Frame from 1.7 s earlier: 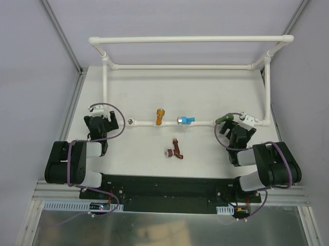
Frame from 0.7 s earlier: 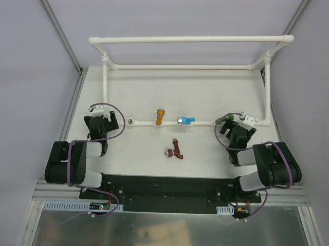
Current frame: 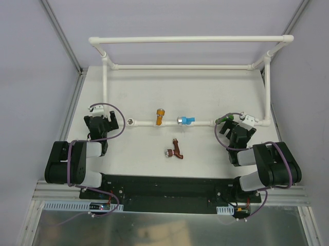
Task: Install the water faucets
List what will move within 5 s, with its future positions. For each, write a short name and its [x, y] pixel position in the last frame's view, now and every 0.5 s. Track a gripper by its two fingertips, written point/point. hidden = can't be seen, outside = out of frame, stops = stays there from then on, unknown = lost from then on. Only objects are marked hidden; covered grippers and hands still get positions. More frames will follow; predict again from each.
robot's left gripper: [96, 122]/[113, 118] [96, 122]/[113, 118] [96, 122]/[113, 118] [96, 122]/[114, 119] [96, 122]/[114, 119] [95, 120]/[113, 117] [86, 116]/[103, 107] [102, 112]/[117, 105] [127, 141]/[142, 138] stops
robot's right gripper: [226, 123]/[242, 130] [226, 123]/[242, 130] [227, 123]/[242, 130] [236, 119]/[250, 130] [237, 118]/[250, 132] [230, 126]/[242, 138] [218, 130]/[231, 140] [210, 135]/[223, 143] [186, 150]/[201, 153] [171, 148]/[187, 150] [172, 144]/[181, 146]

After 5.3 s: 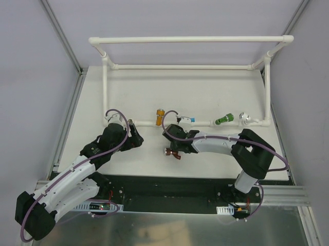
brown faucet: [174, 150] [167, 165] [165, 169] [164, 169] [164, 169] [164, 169] [164, 169] [166, 163] [170, 145] stops
robot's left gripper: [127, 143]/[143, 139] [129, 144]/[144, 140] [131, 149]/[146, 145] [143, 158]/[158, 156] [155, 159]/[169, 156] [157, 163]/[168, 160] [159, 161]/[164, 159] [160, 156]/[165, 155] [162, 136]/[166, 134] [161, 135]/[164, 132] [164, 135]/[167, 132]
robot's right gripper: [174, 145]/[178, 145] [164, 160]/[167, 159] [160, 159]/[173, 153] [177, 156]/[189, 161] [194, 157]/[203, 165] [200, 158]/[208, 166] [202, 158]/[210, 166] [202, 158]/[212, 164] [181, 153]/[188, 150] [171, 150]/[179, 145] [166, 144]/[173, 140]

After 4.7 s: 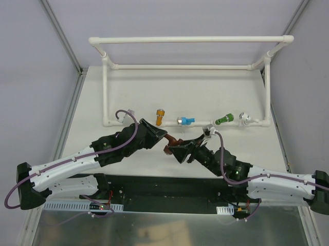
brown faucet: [171, 143] [171, 143] [171, 143] [171, 143] [171, 143] [171, 144] [174, 144] [176, 145] [178, 146] [178, 147] [174, 149]
robot's left gripper: [163, 135]/[166, 132] [165, 135]/[167, 132] [163, 135]/[166, 132] [165, 136]/[167, 132] [165, 136]/[167, 133] [166, 136]/[168, 133] [165, 136]/[169, 132] [168, 136]/[172, 132] [172, 136]/[175, 131] stops
robot's right gripper: [169, 147]/[177, 142] [165, 142]/[170, 140] [165, 140]/[168, 139] [164, 138]/[170, 136] [164, 138]/[169, 137] [166, 138]/[169, 138] [169, 139]/[173, 138] [171, 141]/[174, 140] [172, 141]/[175, 140] [172, 141]/[175, 141] [169, 145]/[172, 144]

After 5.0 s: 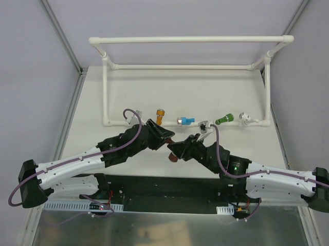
robot's left gripper: [170, 138]/[174, 134] [172, 137]/[175, 133] [170, 136]/[173, 132] [166, 135]/[169, 131] [165, 135]/[168, 131] [164, 134]/[167, 131] [164, 134]/[166, 130] [163, 134]/[166, 130] [166, 134]/[168, 130] [165, 136]/[167, 132] [164, 138]/[166, 134]
robot's right gripper: [169, 145]/[172, 144] [170, 143]/[173, 142] [169, 143]/[174, 142] [168, 143]/[171, 143] [166, 143]/[170, 142] [164, 142]/[169, 141] [163, 141]/[168, 141] [163, 141]/[167, 141] [166, 141]/[171, 140] [167, 139]/[173, 138] [164, 139]/[171, 138]

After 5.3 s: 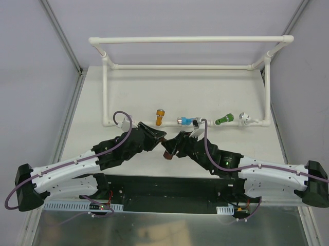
brown faucet: [169, 147] [168, 146] [169, 147] [171, 147] [173, 146] [172, 147] [169, 148] [170, 148] [176, 144] [176, 144] [173, 146]
robot's left gripper: [162, 137]/[165, 133] [162, 136]/[165, 132] [163, 136]/[165, 133] [164, 136]/[166, 133] [167, 135]/[169, 132] [165, 135]/[168, 132] [162, 138]/[168, 131] [162, 138]/[168, 131] [168, 135]/[172, 128] [170, 134]/[174, 127] [167, 137]/[172, 130]
robot's right gripper: [163, 142]/[169, 142] [163, 143]/[165, 143] [164, 145]/[167, 144] [165, 144]/[169, 144] [169, 143]/[172, 142] [166, 144]/[169, 143] [163, 147]/[166, 146] [164, 147]/[167, 146] [172, 140]/[176, 139] [174, 138]/[178, 137] [166, 146]/[169, 145]

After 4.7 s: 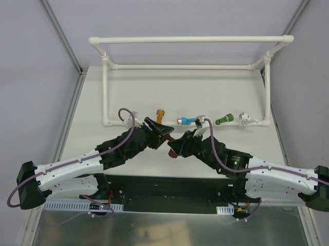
brown faucet: [174, 145] [171, 148] [187, 148] [191, 151] [194, 153] [198, 155] [201, 155] [203, 154] [204, 154] [204, 154] [209, 144]
white pipe frame with colored faucets: [189, 82] [189, 82] [189, 82] [189, 82] [189, 82] [189, 82] [189, 82] [190, 82] [196, 82] [201, 84] [202, 88]
robot's left gripper: [168, 135]/[173, 128] [166, 137]/[171, 130] [126, 123]/[139, 115] [105, 109]/[122, 108] [99, 99]/[114, 99] [100, 100]/[113, 100] [102, 102]/[115, 101] [105, 102]/[114, 102] [109, 101]/[113, 102] [117, 106]/[122, 108] [116, 113]/[121, 116]
robot's right gripper: [169, 142]/[173, 141] [165, 147]/[169, 146] [184, 147]/[187, 145] [187, 150]/[191, 148] [190, 152]/[194, 150] [193, 154]/[198, 152] [197, 153]/[201, 151] [199, 152]/[203, 151] [200, 152]/[204, 150] [199, 153]/[204, 151] [197, 153]/[201, 152]

